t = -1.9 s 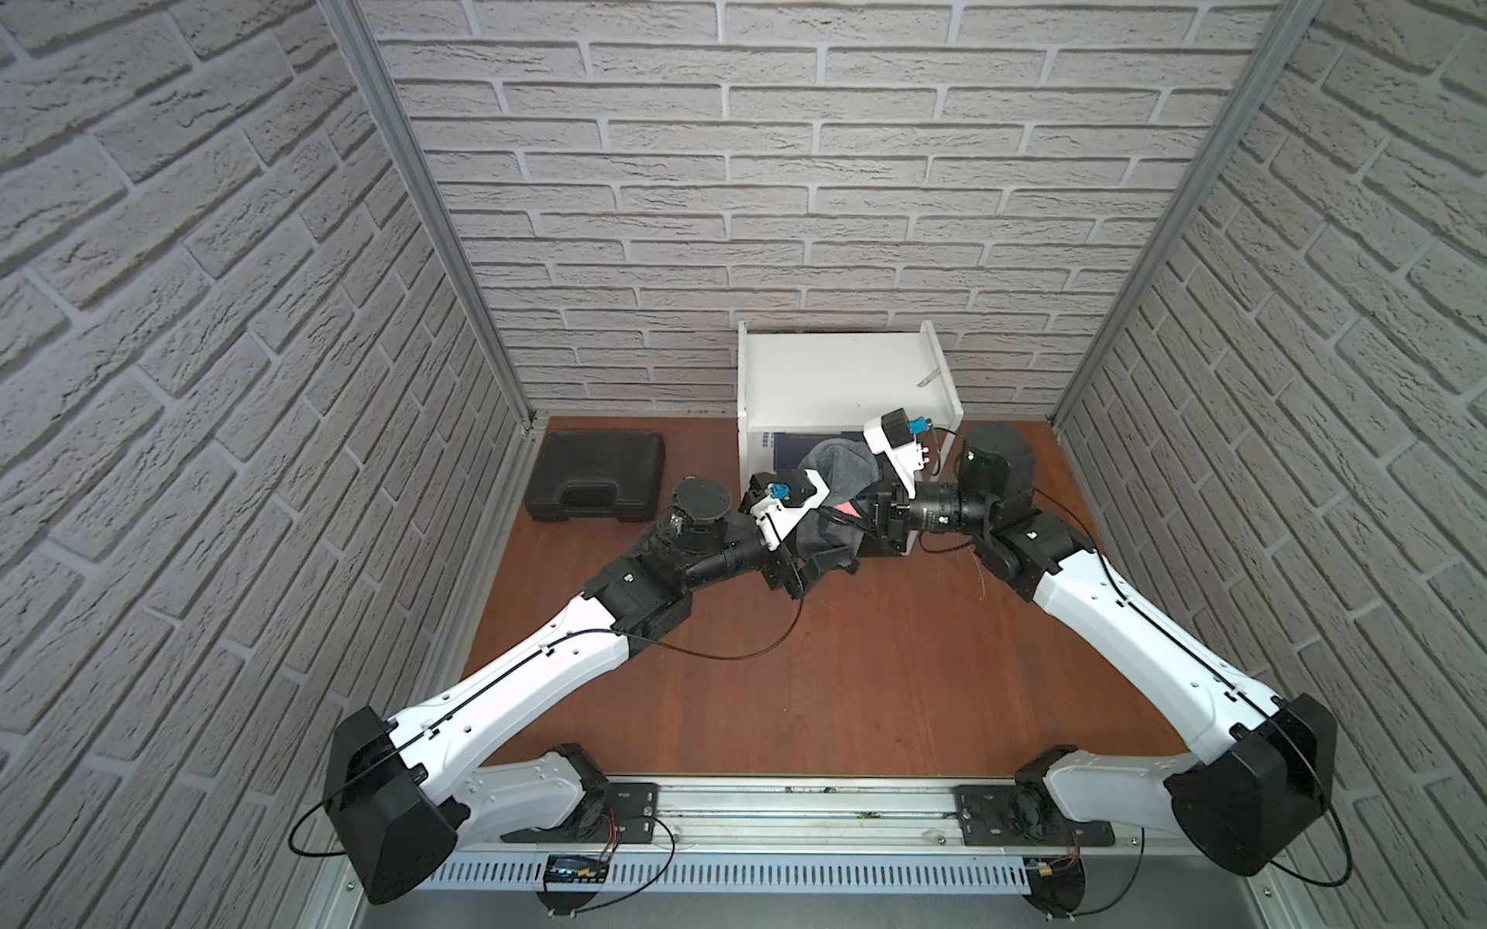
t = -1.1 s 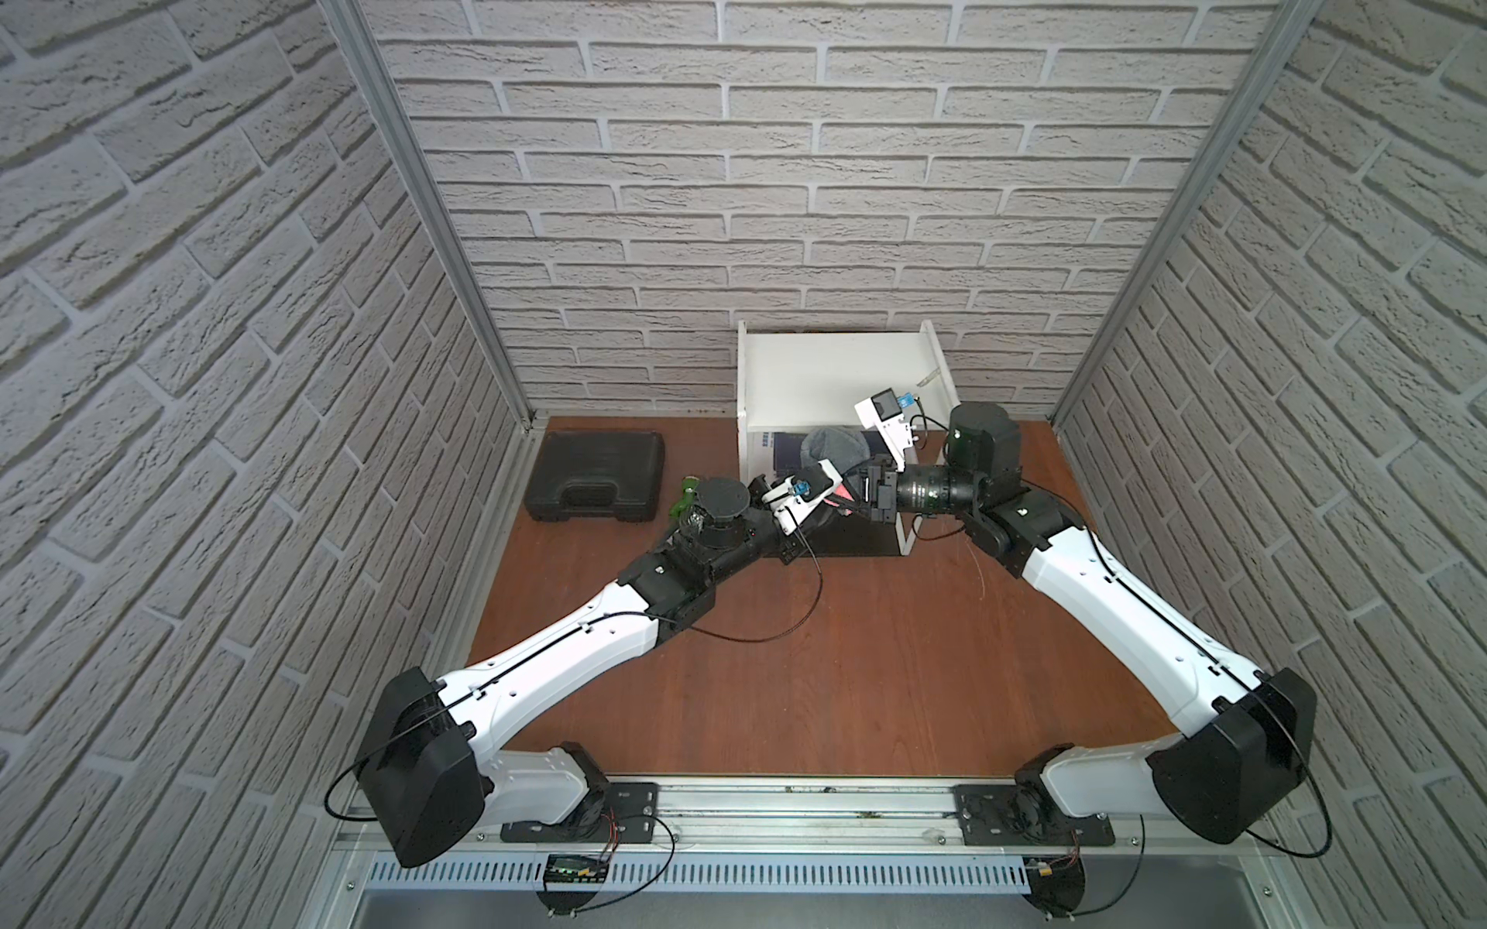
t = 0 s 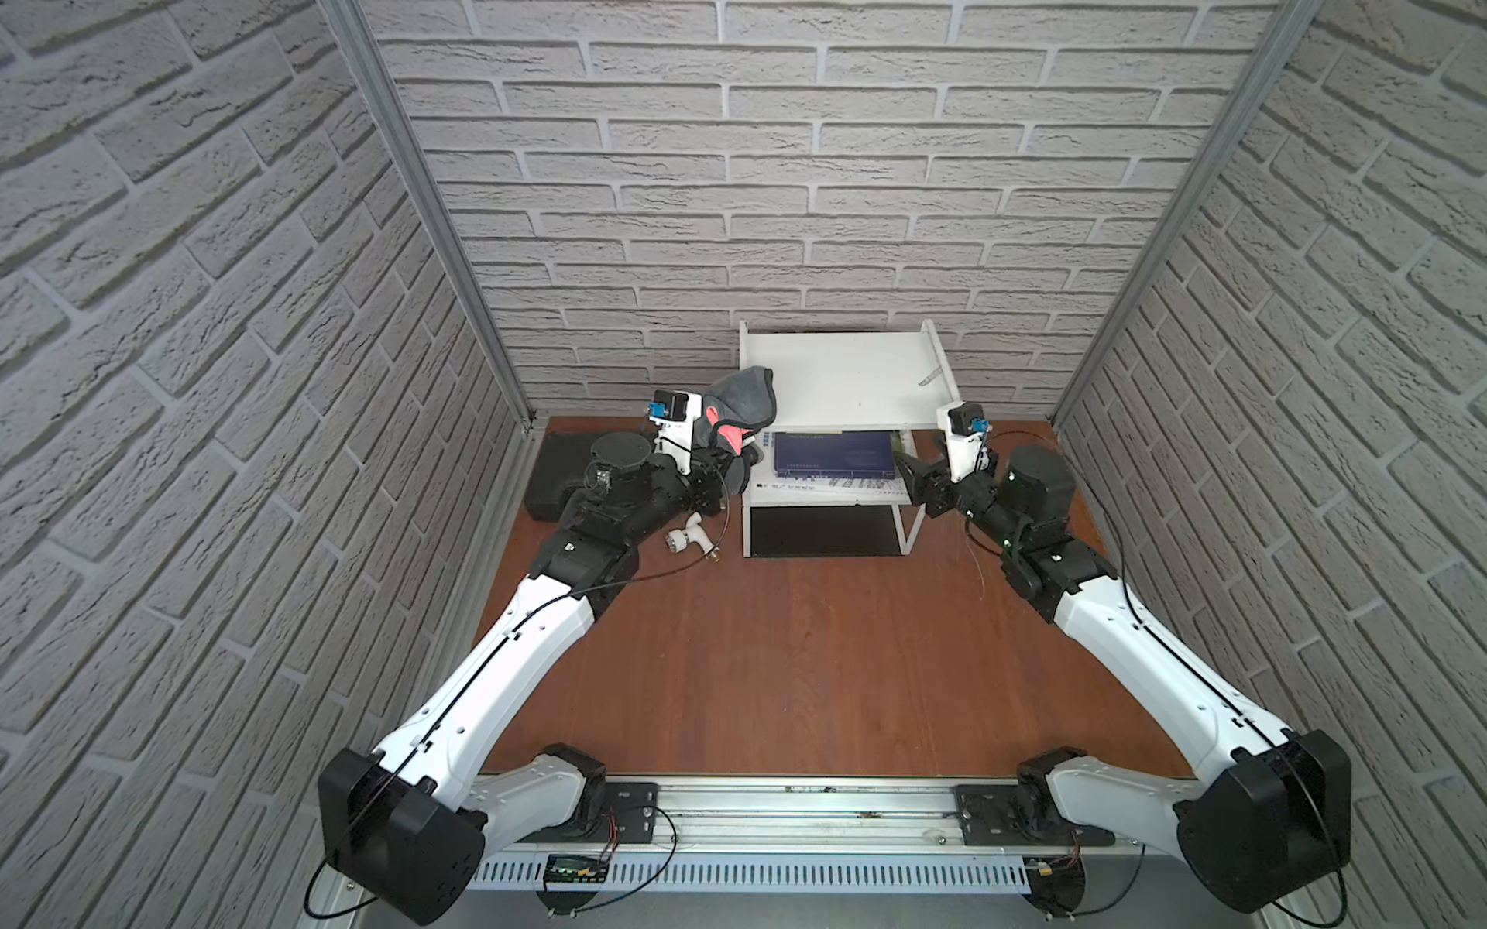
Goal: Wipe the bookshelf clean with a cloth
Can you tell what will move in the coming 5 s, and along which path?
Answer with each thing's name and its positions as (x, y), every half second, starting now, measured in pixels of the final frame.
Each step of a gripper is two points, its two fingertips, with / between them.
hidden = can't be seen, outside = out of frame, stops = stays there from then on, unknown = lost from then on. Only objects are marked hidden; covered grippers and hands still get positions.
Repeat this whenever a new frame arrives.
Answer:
grey and pink cloth: (734, 425) (720, 418) (701, 399) (715, 366) (721, 363) (724, 353) (727, 343) (744, 353) (766, 368) (843, 362) (771, 360)
robot's left gripper: (728, 448)/(734, 450) (726, 446)/(732, 447) (695, 434)/(699, 435) (728, 395)/(731, 396) (731, 377)/(736, 378) (746, 436)/(750, 437) (731, 366)/(736, 368) (753, 294)/(759, 296) (754, 405)/(760, 407) (827, 382)/(834, 387) (769, 383)/(775, 386)
robot's right gripper: (897, 452)/(934, 436) (898, 459)/(927, 445) (893, 461)/(918, 450) (904, 457)/(914, 453) (899, 457)/(900, 456) stops

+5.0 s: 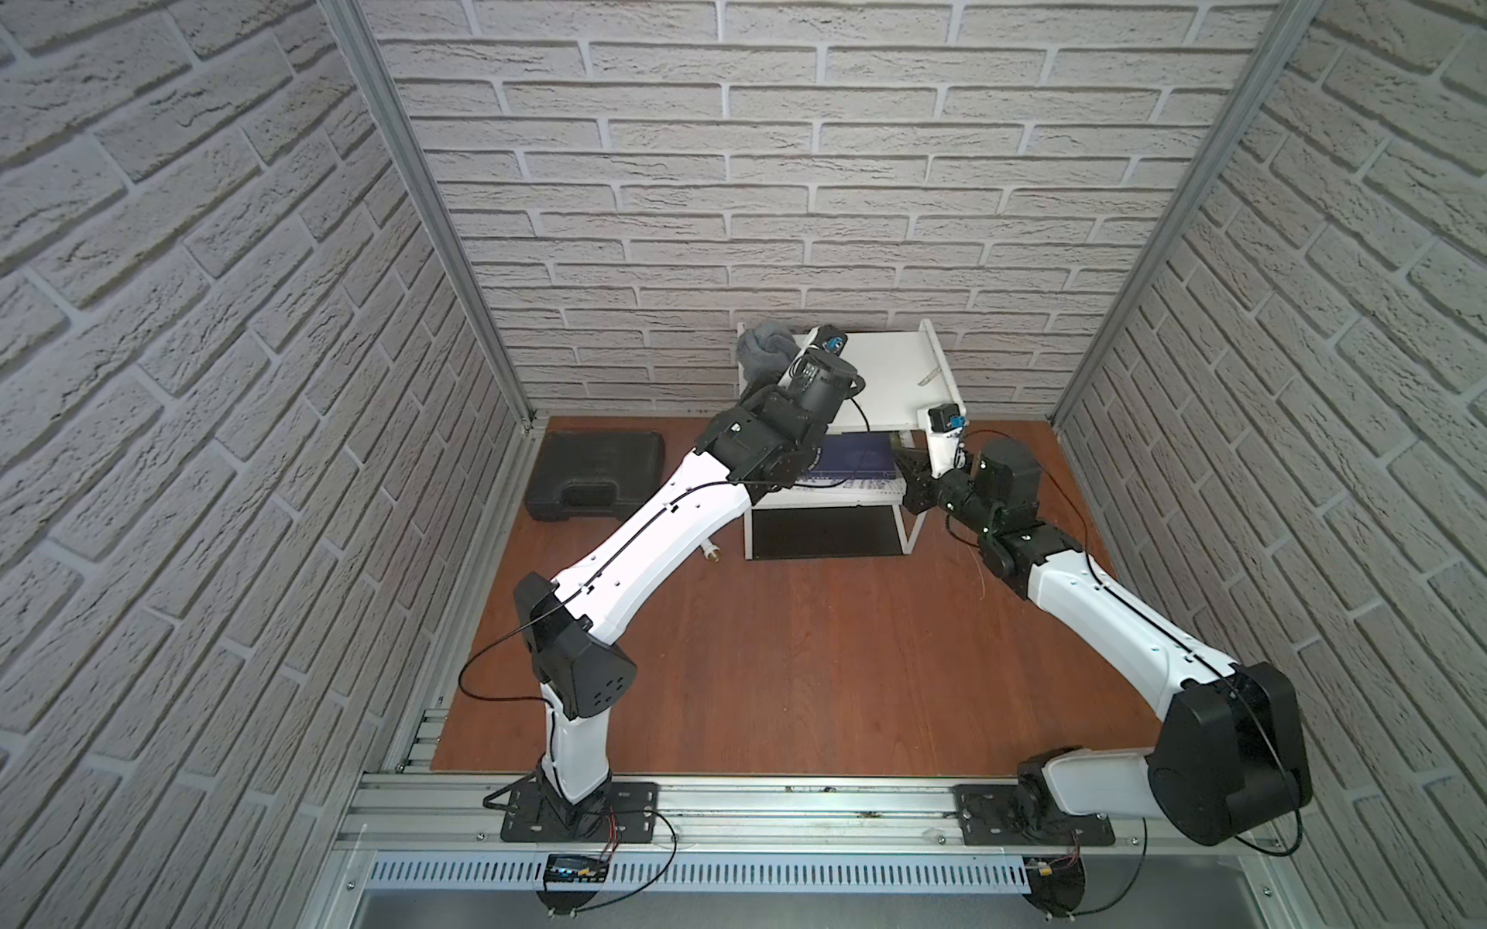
grey and pink cloth: (771, 360) (743, 304) (805, 313) (867, 322) (876, 345) (849, 379) (797, 405) (751, 427) (721, 419) (674, 399) (731, 346)
robot's left gripper: (769, 383)/(775, 386) (750, 323)/(756, 324) (820, 334)/(826, 337) (835, 332)/(841, 334) (860, 372)/(866, 375) (821, 404)/(827, 407) (769, 425)/(775, 427) (716, 476)/(722, 477) (712, 459)/(718, 460) (674, 399)/(681, 400) (731, 364)/(737, 365)
robot's right gripper: (895, 452)/(897, 451) (894, 450)/(896, 450) (891, 449)/(893, 448) (887, 450)/(888, 449) (879, 452)/(880, 452) (875, 467)/(876, 466) (878, 466)/(880, 465) (881, 473)/(883, 472) (903, 464)/(929, 457) (930, 458)/(965, 451) (911, 442)/(933, 436)

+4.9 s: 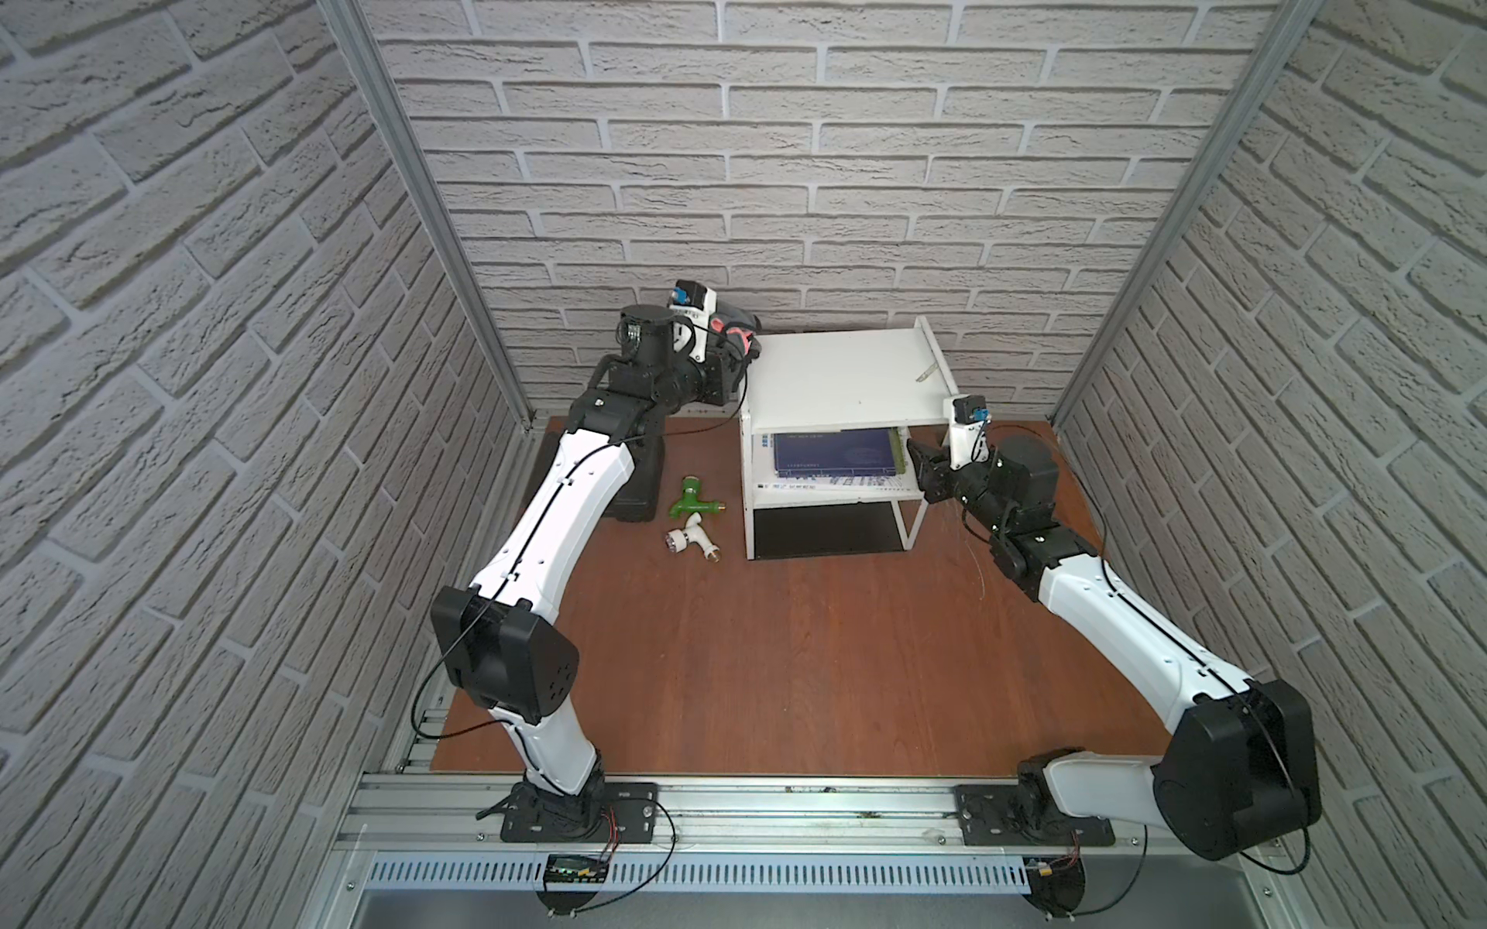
grey and pink cloth: (730, 344) (736, 354) (743, 364) (743, 382) (723, 418) (722, 389) (723, 377) (705, 380) (671, 446) (634, 546) (754, 489)
robot's left gripper: (731, 356)/(737, 357) (736, 342)/(742, 344) (745, 376)/(751, 378) (708, 387)/(715, 388) (724, 416)/(730, 416) (734, 393)/(741, 394) (747, 394)/(754, 396) (725, 389)/(732, 391) (672, 437)/(679, 438) (659, 555)/(665, 555) (763, 484)/(768, 487)
robot's right gripper: (908, 442)/(935, 435) (922, 441)/(929, 438) (923, 444)/(930, 442) (923, 446)/(930, 444) (923, 446)/(930, 444) (924, 445)/(931, 443) (926, 443)/(934, 441) (919, 446)/(925, 444) (918, 444)/(925, 442) (909, 442)/(920, 438) (902, 471)/(936, 454)

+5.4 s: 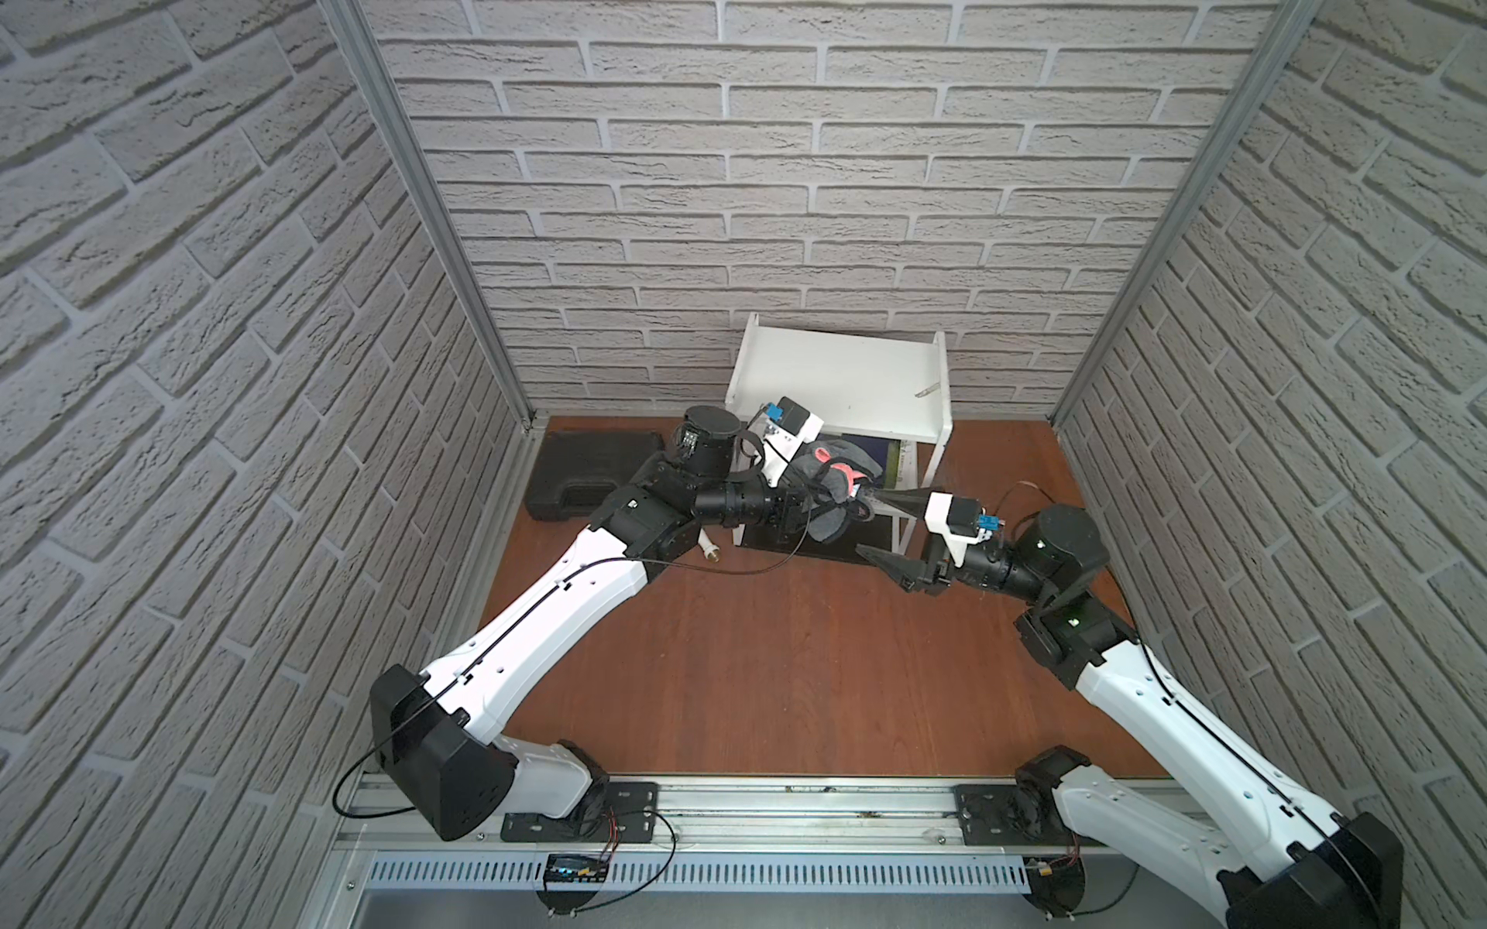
grey and pink cloth: (832, 485) (825, 488) (833, 386) (885, 393) (945, 434) (1006, 475) (990, 527) (1006, 546) stops
robot's left gripper: (838, 497)/(842, 500) (834, 506)/(842, 514) (679, 472)/(726, 481) (721, 430)/(752, 443) (747, 433)/(751, 436) (744, 441)/(750, 443) (743, 454)/(749, 456) (709, 463)/(746, 476) (549, 547)/(609, 531) (557, 554)/(613, 547) (577, 541)/(631, 542)
robot's right gripper: (858, 546)/(874, 495) (823, 520)/(831, 493) (846, 394)/(851, 389) (812, 375)/(816, 370) (885, 428)/(890, 422) (1028, 474)/(1035, 475) (985, 526)/(990, 527) (992, 527)/(1035, 546) (1040, 530)/(1093, 566) (994, 541)/(1050, 562) (952, 547)/(1008, 550)

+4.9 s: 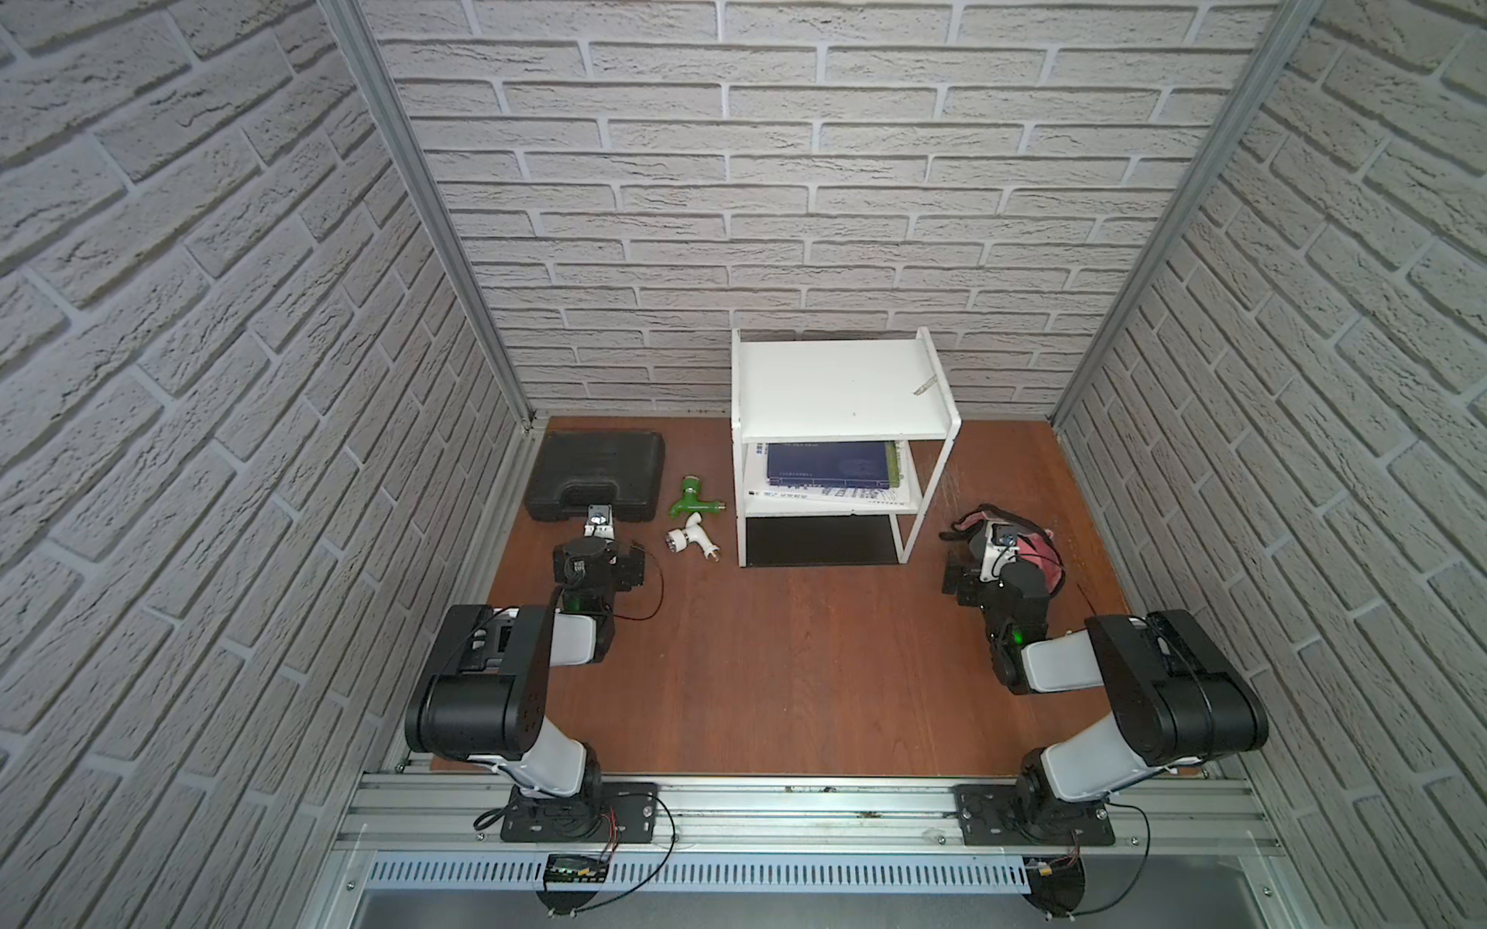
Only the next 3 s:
robot's right gripper: (951, 552)/(1006, 555) (954, 531)/(1010, 535) (937, 535)/(990, 531) stops

